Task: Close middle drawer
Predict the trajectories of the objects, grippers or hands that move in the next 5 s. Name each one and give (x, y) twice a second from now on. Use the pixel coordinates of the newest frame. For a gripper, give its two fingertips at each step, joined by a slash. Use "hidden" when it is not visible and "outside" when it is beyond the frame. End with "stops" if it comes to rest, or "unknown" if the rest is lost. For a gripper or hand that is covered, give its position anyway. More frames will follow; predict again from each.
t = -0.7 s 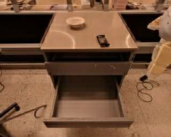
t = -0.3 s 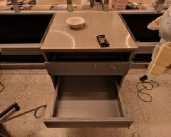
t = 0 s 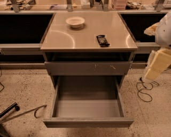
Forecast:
robot gripper: (144, 32)/(144, 81) (129, 52)/(125, 98) (121, 68)/(116, 112) (117, 82)/(111, 123) (112, 95)/(106, 135) (111, 102)/(104, 136) (108, 110)/(102, 136) (106, 116)/(100, 136) (105, 117)/(99, 136) (104, 120)/(98, 136) (104, 122)/(98, 136)

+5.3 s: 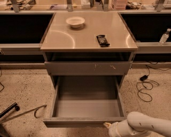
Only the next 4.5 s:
gray middle drawer: (88, 100) (88, 97) (88, 94) (88, 92) (88, 91) (88, 85) (88, 81) (88, 80) (88, 79) (88, 76)
robot gripper: (104, 124)/(98, 136) (102, 120)/(97, 136) (99, 115)/(96, 136) (94, 112)/(92, 135) (94, 111)/(92, 133) (93, 102)/(91, 123) (93, 97)/(90, 117) (93, 96)/(90, 116) (92, 94)/(90, 112) (92, 89)/(89, 107)

